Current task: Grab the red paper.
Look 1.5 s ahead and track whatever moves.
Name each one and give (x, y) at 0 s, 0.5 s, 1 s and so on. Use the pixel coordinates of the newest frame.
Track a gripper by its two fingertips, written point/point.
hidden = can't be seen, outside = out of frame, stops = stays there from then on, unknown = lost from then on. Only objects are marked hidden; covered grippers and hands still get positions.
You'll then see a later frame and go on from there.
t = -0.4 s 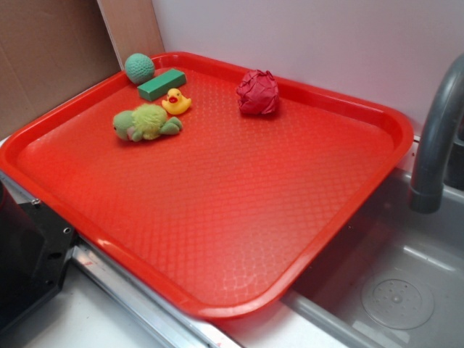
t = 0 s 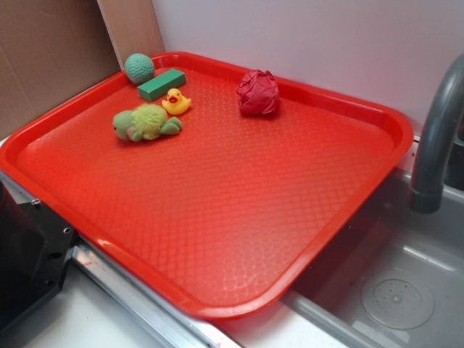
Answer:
crumpled red paper ball: (258, 93) (258, 93) (258, 91) (268, 90)
robot's right gripper: outside (117, 59)/(159, 75) (210, 83)/(247, 99) (268, 94)/(303, 111)

